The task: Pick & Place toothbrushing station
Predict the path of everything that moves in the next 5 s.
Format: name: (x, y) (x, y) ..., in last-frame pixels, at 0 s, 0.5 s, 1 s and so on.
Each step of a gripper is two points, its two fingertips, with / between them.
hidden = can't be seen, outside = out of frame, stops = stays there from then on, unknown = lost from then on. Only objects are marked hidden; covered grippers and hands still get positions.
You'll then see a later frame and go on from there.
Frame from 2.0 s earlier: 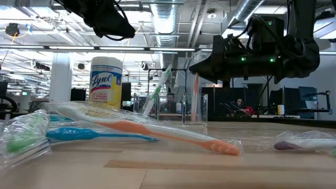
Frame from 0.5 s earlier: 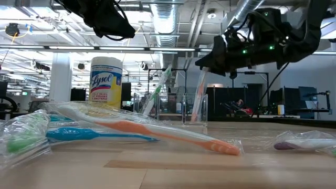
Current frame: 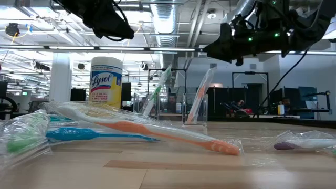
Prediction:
robot's left gripper: (133, 37)/(133, 34) (104, 66)/(102, 65) (70, 89)/(64, 89) (67, 96)/(58, 97) (61, 110)/(50, 115) (56, 118)/(45, 124) (53, 118)/(41, 124) (32, 118)/(17, 123) (37, 117)/(25, 122) (43, 119)/(32, 123) (44, 119)/(33, 123)
robot's right gripper: (203, 50)/(207, 54) (207, 42)/(210, 47) (206, 39)/(209, 44) (206, 38)/(209, 43) (206, 39)/(209, 44) (206, 39)/(209, 44) stops

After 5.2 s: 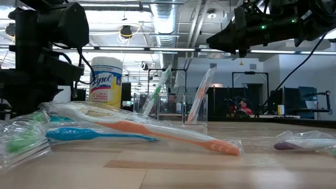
small teal mouthwash bottle: (55, 119) (53, 117) (73, 99) (121, 67) (135, 55) (136, 52) (138, 51) (139, 49) (140, 47) (142, 42) (146, 37)
robot's left gripper: (43, 120)/(31, 123) (40, 121)/(34, 123) (57, 102)/(54, 100) (101, 71)/(101, 64) (114, 59)/(116, 50) (115, 55)/(117, 46) (116, 54)/(119, 45) (118, 53)/(121, 44) (118, 51)/(121, 42) (126, 39)/(128, 29) (125, 38)/(128, 28)
robot's right gripper: (206, 41)/(209, 46) (206, 41)/(209, 46) (206, 40)/(206, 44) (200, 33)/(199, 36) (187, 46)/(186, 45) (172, 42)/(170, 39) (161, 38)/(158, 34) (152, 42)/(148, 36) (143, 41)/(140, 35) stops

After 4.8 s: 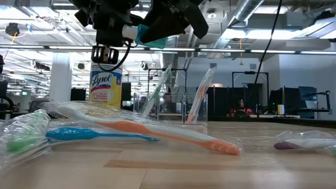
small teal mouthwash bottle: (145, 36) (147, 38) (153, 48) (157, 58) (156, 58) (161, 52) (167, 56) (167, 62) (167, 68) (167, 73) (167, 75)
robot's left gripper: (126, 38)/(128, 28) (127, 41)/(130, 27) (131, 39)/(133, 24) (135, 14)/(134, 0) (132, 18)/(131, 6) (133, 36)/(133, 27) (143, 28)/(143, 19) (145, 26)/(145, 17) (144, 26)/(145, 17) (146, 29)/(146, 21) (147, 30)/(148, 21)
robot's right gripper: (143, 41)/(140, 35) (143, 40)/(141, 38) (148, 48)/(147, 46) (151, 62)/(151, 61) (147, 56)/(147, 56) (153, 47)/(155, 49) (165, 53)/(167, 55) (163, 60)/(165, 62) (163, 68)/(164, 70) (162, 69)/(165, 72) (162, 71)/(165, 74)

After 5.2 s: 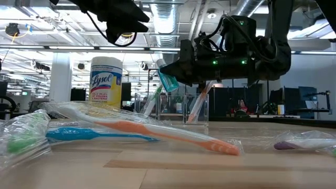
small teal mouthwash bottle: (167, 76) (167, 75) (170, 86) (173, 104) (170, 106) stops
robot's right gripper: (162, 71)/(164, 74) (161, 71)/(164, 73) (161, 70)/(164, 73) (161, 71)/(165, 75) (160, 60)/(164, 64) (175, 53)/(177, 57) (227, 59)/(223, 65) (324, 77)/(309, 85) outside outside outside

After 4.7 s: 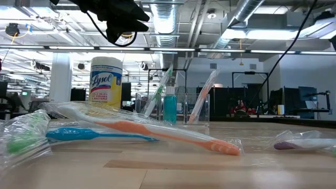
wrapped purple toothbrush: (309, 143) (306, 141) (302, 130) (304, 101) (287, 82) (256, 57) (228, 38) (206, 25) (202, 23) (200, 22) (198, 23)
wrapped green toothbrush: (333, 152) (333, 152) (332, 150) (320, 142) (320, 138) stops
robot's left gripper: (147, 29)/(148, 20) (147, 29)/(148, 20) (147, 29)/(148, 20) (147, 29)/(148, 20) (148, 20)/(148, 10) outside outside (188, 3)/outside (188, 10)/outside (188, 9)/outside (199, 13)/outside
robot's right gripper: outside outside outside outside (309, 34)/(309, 34) (268, 13)/(268, 13) outside outside outside outside outside

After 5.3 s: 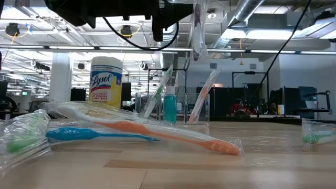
wrapped purple toothbrush: (198, 23) (200, 23) (200, 24) (189, 25) (159, 40) (151, 52) (148, 60) (145, 66) (147, 76) (148, 84) (149, 85)
robot's left gripper: (198, 5)/outside (200, 1)/outside outside (188, 2)/(188, 1) (154, 22)/(154, 22) (152, 34)/(152, 33) (146, 48)/(147, 48) (146, 49)/(146, 48) (148, 58)/(149, 58) (150, 70)/(151, 70) (149, 71)/(151, 70)
robot's right gripper: outside outside outside outside outside outside outside outside/(207, 1) stops

